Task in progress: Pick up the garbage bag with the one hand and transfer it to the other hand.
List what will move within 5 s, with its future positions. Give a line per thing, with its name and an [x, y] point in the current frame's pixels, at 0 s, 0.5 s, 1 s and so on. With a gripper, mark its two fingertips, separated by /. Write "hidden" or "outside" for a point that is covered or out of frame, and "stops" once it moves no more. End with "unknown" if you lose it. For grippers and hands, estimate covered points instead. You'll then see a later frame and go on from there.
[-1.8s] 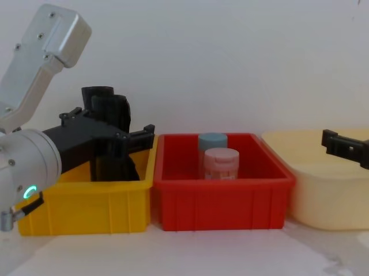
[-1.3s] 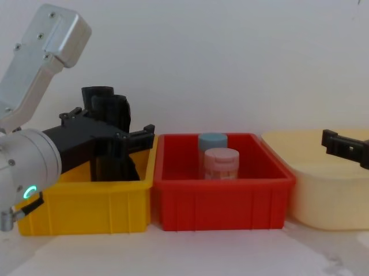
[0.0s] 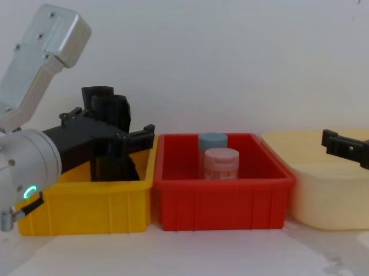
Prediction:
pink-lidded toothpick jar: [221, 177] [221, 177] [221, 177] [221, 177] [221, 177] [221, 177] [221, 177] [221, 177] [221, 177] [223, 176] [229, 174]
right gripper: [325, 138]/[368, 125] [322, 142]/[368, 129] [303, 153]/[351, 139] [260, 160]/[304, 141] [225, 154]/[267, 131] [211, 152]/[252, 129] [208, 155]/[248, 132] [205, 158]/[243, 136] [204, 163]/[240, 141] [206, 169]/[241, 149] [211, 171]/[239, 155]

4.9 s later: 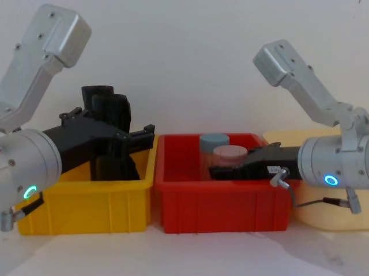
pink-lidded toothpick jar: [229, 175] [230, 170] [230, 165] [238, 139] [258, 106] [311, 78] [335, 102] [332, 137] [329, 172] stops
left gripper: [151, 136]/[105, 117] [151, 136]/[105, 117] [151, 136]/[105, 117] [151, 136]/[105, 117] [151, 136]/[105, 117] [151, 136]/[105, 117] [151, 136]/[105, 117] [151, 136]/[105, 117] [151, 136]/[105, 117] [150, 131]/[104, 113] [142, 133]/[91, 115]
right gripper: [211, 172]/[239, 156] [212, 166]/[240, 151] [213, 160]/[240, 146] [220, 132]/[248, 121] [239, 95]/[267, 89] [291, 65]/[319, 63] [315, 85]/[343, 82] [315, 97]/[348, 93] [316, 109]/[353, 104] stops

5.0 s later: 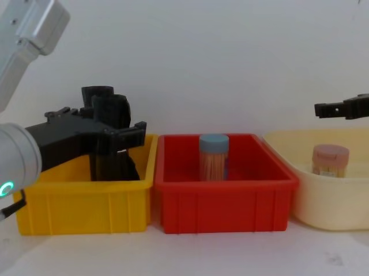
black garbage bag roll: [113, 151] [113, 151] [113, 151] [113, 151] [114, 150] [116, 150] [118, 150] [119, 130] [141, 101] [167, 71] [186, 53]
left gripper: [142, 133]/[91, 115] [124, 142]/[68, 126] [114, 148]/[65, 134] [117, 153]/[73, 140] [132, 153]/[92, 142] [136, 153]/[101, 143] [133, 152]/[109, 145] [135, 132]/[110, 127] [156, 104]/[132, 99] [182, 74]/[159, 71] [201, 57]/[178, 55]

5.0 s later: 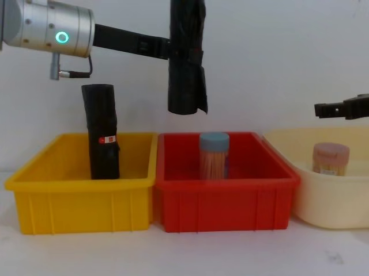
black garbage bag roll: [186, 53] [205, 62] [212, 66] [214, 67] stops
left gripper: [201, 57]/[178, 55] [219, 65]/[197, 62] [226, 69]/[204, 66] [228, 70]/[206, 67] stops
right gripper: [317, 110]/[353, 106] [317, 110]/[353, 106] [306, 102]/[341, 97] [285, 104]/[321, 98] [263, 111]/[298, 103] [241, 117]/[275, 107] [222, 114]/[257, 105] [207, 109]/[242, 101] [197, 107]/[232, 99] [187, 105]/[222, 97] [188, 105]/[219, 98]

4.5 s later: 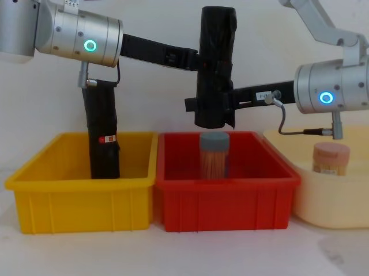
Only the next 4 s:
black garbage bag roll: [216, 67] [215, 67] [215, 67] [220, 65] [246, 68] [299, 65] [353, 61] hidden hidden
right gripper: [187, 105]/[222, 97] [188, 105]/[219, 98] [189, 105]/[216, 99] [194, 102]/[221, 97] [221, 103]/[248, 98] [276, 100]/[303, 95] [330, 96]/[357, 92] [349, 111]/[368, 105] [359, 132]/[368, 123]

